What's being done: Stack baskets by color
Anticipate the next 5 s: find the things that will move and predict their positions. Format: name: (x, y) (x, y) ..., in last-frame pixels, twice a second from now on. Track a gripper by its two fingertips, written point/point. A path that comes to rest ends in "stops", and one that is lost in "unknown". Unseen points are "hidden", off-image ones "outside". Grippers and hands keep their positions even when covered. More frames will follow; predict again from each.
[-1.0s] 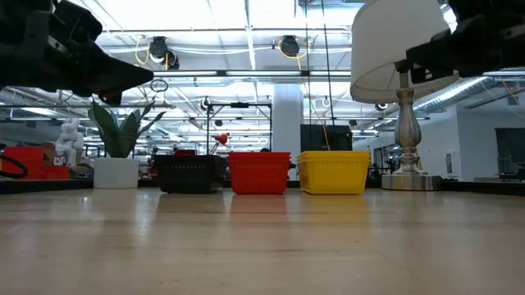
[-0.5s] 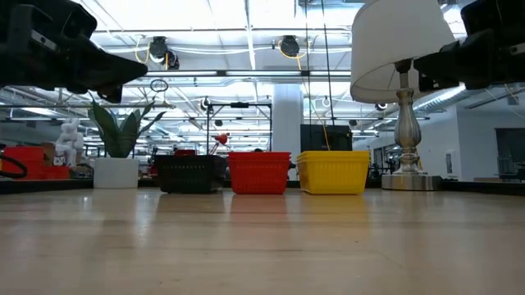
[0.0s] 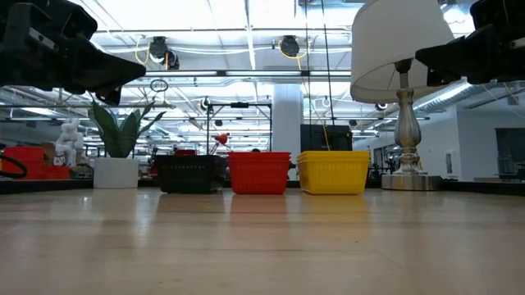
robot's left gripper: (144, 68)/(144, 68) (144, 69)/(143, 68) (143, 69)/(142, 68) (143, 67)/(142, 66) (145, 70)/(144, 70) (141, 70)/(140, 69) (130, 69)/(129, 69) (120, 60)/(119, 60) (115, 66)/(114, 66) (115, 70)/(115, 70) (118, 41)/(118, 41)
robot's right gripper: (425, 47)/(424, 47) (430, 49)/(430, 49) (420, 73)/(420, 73) stops

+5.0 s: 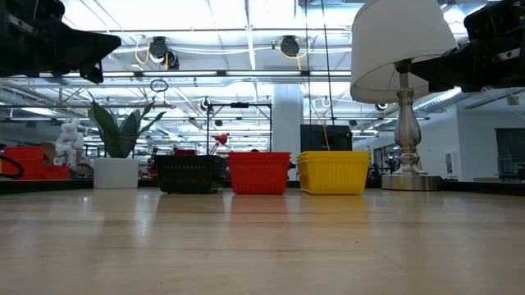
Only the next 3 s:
robot's left gripper: (118, 41)/(118, 41) (113, 68)/(113, 67) stops

